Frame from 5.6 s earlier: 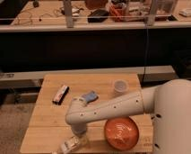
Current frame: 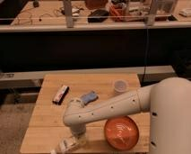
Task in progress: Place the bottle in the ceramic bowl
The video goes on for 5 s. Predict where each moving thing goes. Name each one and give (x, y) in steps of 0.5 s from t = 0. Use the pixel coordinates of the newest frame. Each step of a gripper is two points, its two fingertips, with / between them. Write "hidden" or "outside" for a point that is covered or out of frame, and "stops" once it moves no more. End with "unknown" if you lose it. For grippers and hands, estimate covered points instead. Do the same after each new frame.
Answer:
clear plastic bottle: (70, 144) (70, 144) (68, 143) (65, 141) (62, 137) (63, 134) (67, 128) (72, 121) (77, 116) (87, 112) (97, 109)
robot's right gripper: (80, 138)/(80, 137) (80, 138)/(80, 137) (80, 138)/(79, 137) (76, 135)/(75, 133) (74, 130)/(74, 129) (74, 127)/(73, 125) (78, 122)/(77, 120) (84, 116)/(83, 114) (90, 112)/(89, 110) (98, 109)/(98, 107) (108, 107)/(107, 105)

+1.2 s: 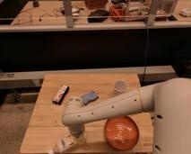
clear plastic bottle: (67, 143) (63, 139) (62, 136) (64, 132) (69, 125) (74, 118) (81, 115) (91, 111) (100, 109) (108, 112) (116, 115)
robot's right gripper: (79, 137)/(78, 136) (75, 133)/(74, 132) (74, 129)/(73, 127) (76, 125)/(75, 123) (79, 120)/(78, 118) (86, 114)/(85, 112) (92, 111)/(92, 109) (102, 108)/(101, 106) (112, 107)/(111, 105) (119, 110)/(119, 109) (134, 115)/(134, 114)

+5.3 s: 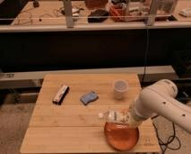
clear plastic bottle: (120, 117) (121, 120) (121, 121) (122, 122) (123, 123) (122, 124) (122, 125) (122, 126) (122, 126) stops
robot's right gripper: (132, 117)/(132, 115) (132, 120)/(132, 118) (132, 122)/(132, 120) (132, 124)/(132, 120) (133, 126)/(132, 120) (133, 126)/(133, 123) (132, 127)/(132, 123) (133, 128)/(132, 124) (132, 131)/(132, 123) (132, 131)/(132, 125) (132, 132)/(132, 125)

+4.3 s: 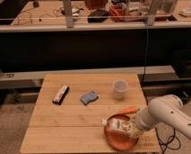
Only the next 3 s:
robot's right gripper: (132, 132)/(132, 124) (132, 132)/(132, 125) (132, 133)/(132, 126) (132, 135)/(132, 124) (132, 137)/(132, 123) (133, 141)/(133, 121) (132, 136)/(132, 126)

